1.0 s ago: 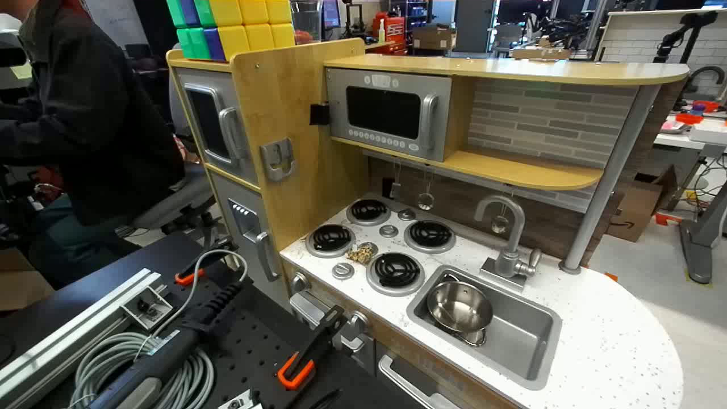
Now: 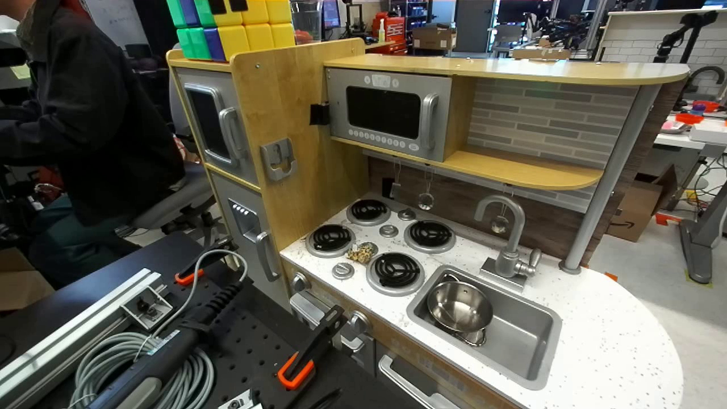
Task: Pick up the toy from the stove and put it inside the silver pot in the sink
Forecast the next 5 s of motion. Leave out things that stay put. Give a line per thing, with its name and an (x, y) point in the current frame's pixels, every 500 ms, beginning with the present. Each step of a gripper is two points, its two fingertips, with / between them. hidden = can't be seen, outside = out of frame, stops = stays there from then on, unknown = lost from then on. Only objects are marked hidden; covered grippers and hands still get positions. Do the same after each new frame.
leopard-print plush toy: (360, 254) (360, 254) (360, 254) (360, 254) (360, 254) (360, 254) (360, 255) (356, 259) (380, 256) (428, 246) (459, 267)
gripper: (242, 11)/(223, 14) (316, 122)/(306, 111) (327, 145)/(318, 132) (347, 182)/(341, 162) (371, 251)/(371, 229) (370, 260)/(372, 237) (356, 269)/(361, 246) (347, 270)/(354, 252) (354, 271)/(357, 263) (415, 235)/(417, 231) (456, 276)/(459, 271)

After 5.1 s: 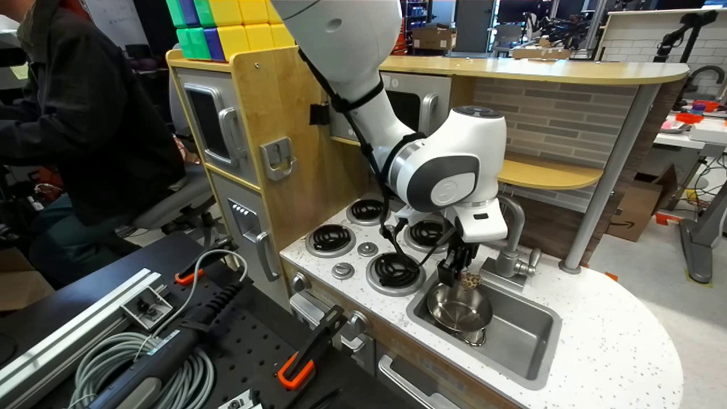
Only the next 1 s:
leopard-print plush toy: (463, 279) (458, 291) (450, 317)
gripper: (456, 284)/(460, 279) (447, 286)/(457, 275) (442, 244)/(462, 222)

